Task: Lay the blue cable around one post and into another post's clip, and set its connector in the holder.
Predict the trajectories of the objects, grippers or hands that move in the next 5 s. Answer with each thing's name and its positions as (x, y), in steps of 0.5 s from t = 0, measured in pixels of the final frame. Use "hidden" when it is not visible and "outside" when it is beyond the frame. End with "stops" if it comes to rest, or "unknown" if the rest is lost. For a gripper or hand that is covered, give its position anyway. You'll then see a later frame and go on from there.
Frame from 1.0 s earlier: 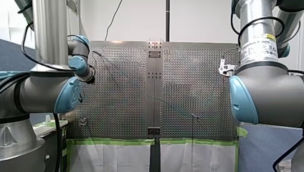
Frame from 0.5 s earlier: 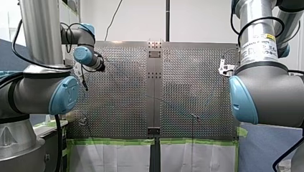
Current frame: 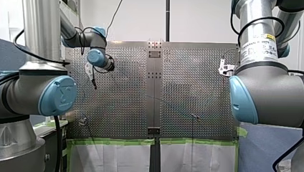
robot's left gripper: (112, 66) (122, 75) (133, 76) (140, 86) (138, 88) stops

